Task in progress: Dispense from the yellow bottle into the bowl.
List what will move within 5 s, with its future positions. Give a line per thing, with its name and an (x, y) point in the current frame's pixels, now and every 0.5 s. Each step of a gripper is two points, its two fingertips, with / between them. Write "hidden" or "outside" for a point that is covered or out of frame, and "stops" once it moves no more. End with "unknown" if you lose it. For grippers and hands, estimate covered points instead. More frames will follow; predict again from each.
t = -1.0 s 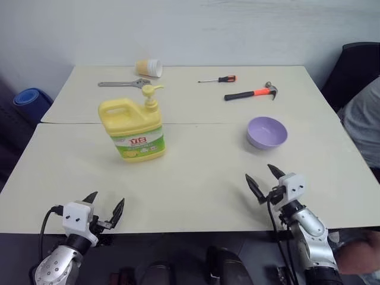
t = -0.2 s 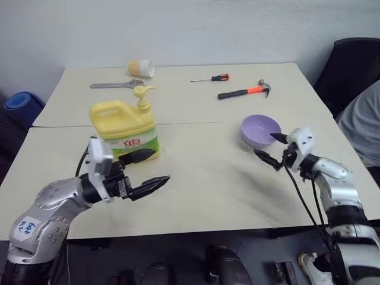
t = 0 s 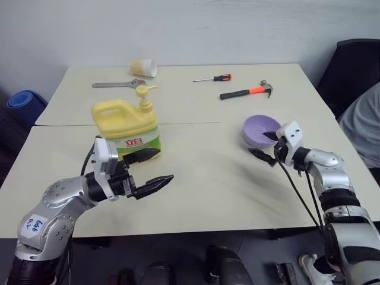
purple bowl: (262, 132) (262, 132) (257, 130) (217, 114) (186, 102) (177, 92) (168, 88) (164, 87) (163, 87) (163, 88) (174, 89)
left gripper: (160, 150)/(174, 176) (161, 148)/(175, 173) (162, 134)/(175, 158) (145, 82)/(157, 97) (143, 58)/(149, 63) (145, 67)/(149, 70) (144, 70)/(146, 73) (142, 71)/(144, 73) (143, 73)/(145, 76) (144, 76)/(146, 79) (136, 74)/(139, 76)
right gripper: (248, 148)/(263, 133) (242, 150)/(255, 137) (239, 142)/(243, 138) (209, 132)/(213, 126) (185, 122)/(187, 116) (179, 113)/(180, 107) (172, 109)/(173, 103) (168, 108)/(169, 102) (165, 107)/(166, 101) (164, 108)/(165, 102) (174, 108)/(175, 102)

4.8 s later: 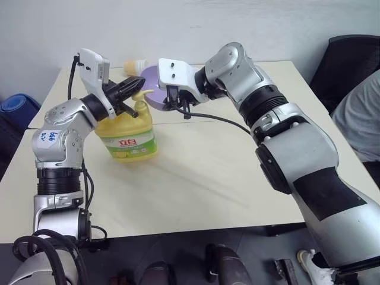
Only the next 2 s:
purple bowl: (161, 88) (192, 91) (230, 117) (253, 143) (259, 146)
left gripper: (143, 77)/(145, 80) (126, 68)/(129, 71) (113, 107)/(116, 109) (111, 161)/(118, 168) (110, 183)/(122, 195)
right gripper: (162, 108)/(163, 102) (192, 109)/(194, 103) (228, 134)/(230, 129) (251, 160)/(256, 144) (248, 195)/(258, 169)

